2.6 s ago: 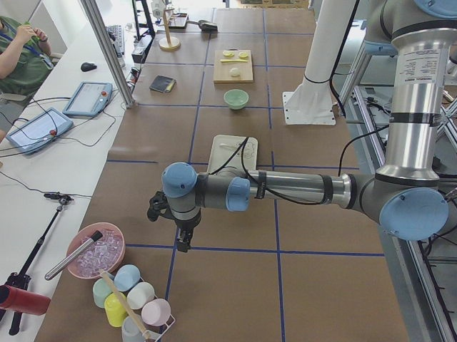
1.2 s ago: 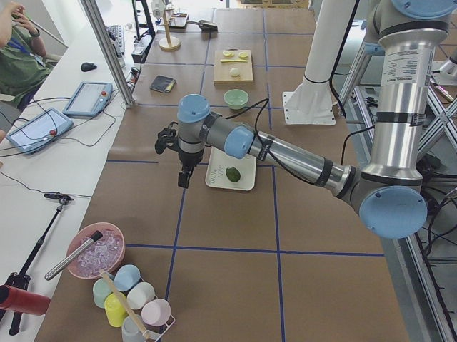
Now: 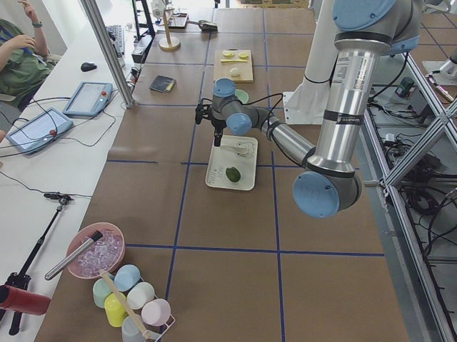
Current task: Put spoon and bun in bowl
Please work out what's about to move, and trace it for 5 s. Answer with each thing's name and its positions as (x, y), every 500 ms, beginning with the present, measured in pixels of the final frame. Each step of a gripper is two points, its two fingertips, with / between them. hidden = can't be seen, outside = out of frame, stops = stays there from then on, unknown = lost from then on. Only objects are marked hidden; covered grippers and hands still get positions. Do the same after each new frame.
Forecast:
white spoon: (232, 147) (232, 147) (232, 147) (232, 147) (232, 147) (232, 147) (232, 147) (231, 144) (228, 139) (222, 128) (217, 116)
robot's left gripper: (217, 146)/(219, 130) (223, 148)/(225, 133) (226, 151)/(228, 138) (227, 152)/(228, 141) (228, 152)/(230, 143) (230, 152)/(231, 144) (230, 150)/(231, 145) (231, 148)/(231, 147) (226, 141)/(226, 140) (217, 125)/(217, 123) (215, 118)/(215, 117)
robot's right gripper: (218, 8)/(220, 4) (219, 14)/(222, 10) (219, 20)/(222, 16) (220, 24)/(223, 20) (220, 24)/(223, 21) (220, 25)/(223, 21) (220, 29)/(223, 25) (220, 39)/(223, 34) (222, 49)/(225, 44) (229, 66)/(231, 59) (234, 73)/(236, 66)

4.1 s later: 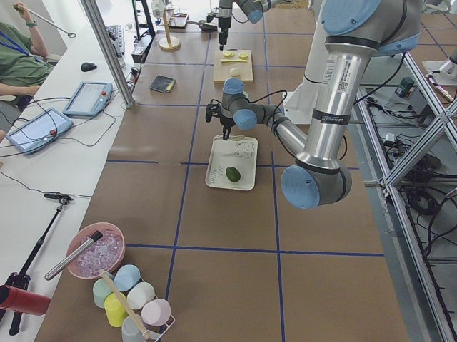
white spoon: (227, 138) (221, 126) (216, 115) (216, 112) (216, 103) (220, 97) (224, 98) (228, 98) hidden hidden hidden
robot's left gripper: (224, 139)/(225, 138) (216, 123)/(216, 122) (215, 118)/(215, 117) (214, 114)/(214, 113) (213, 105)/(213, 104) (219, 95)/(219, 94) (223, 95)/(223, 94) (226, 96)/(224, 89) (216, 99)/(214, 84) (198, 112)/(200, 97) (175, 139)/(183, 124)
robot's right gripper: (222, 51)/(226, 46) (230, 68)/(233, 61) (234, 74)/(236, 66) (235, 75)/(236, 69) (235, 73)/(235, 72) (230, 68)/(230, 67) (227, 63)/(227, 62) (225, 61)/(226, 60) (225, 67)/(226, 66) (231, 81)/(231, 79) (232, 91)/(233, 89)

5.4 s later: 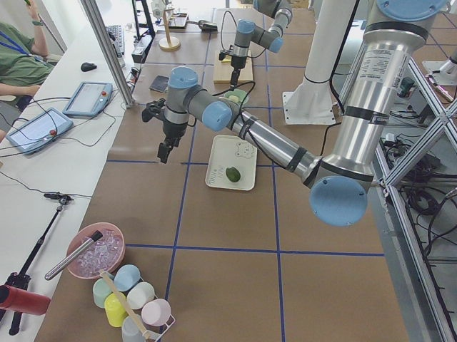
robot's left gripper: (164, 161)/(175, 147) (163, 189)/(175, 173) (179, 229)/(190, 207) (188, 247)/(197, 223) (191, 249)/(200, 225) (191, 249)/(200, 224) (191, 250)/(200, 225) stops
robot's right gripper: (232, 91)/(234, 86) (231, 81)/(234, 75) (219, 55)/(220, 48) (213, 32)/(214, 26) (213, 14)/(212, 8) (219, 4)/outside (226, 2)/outside stops

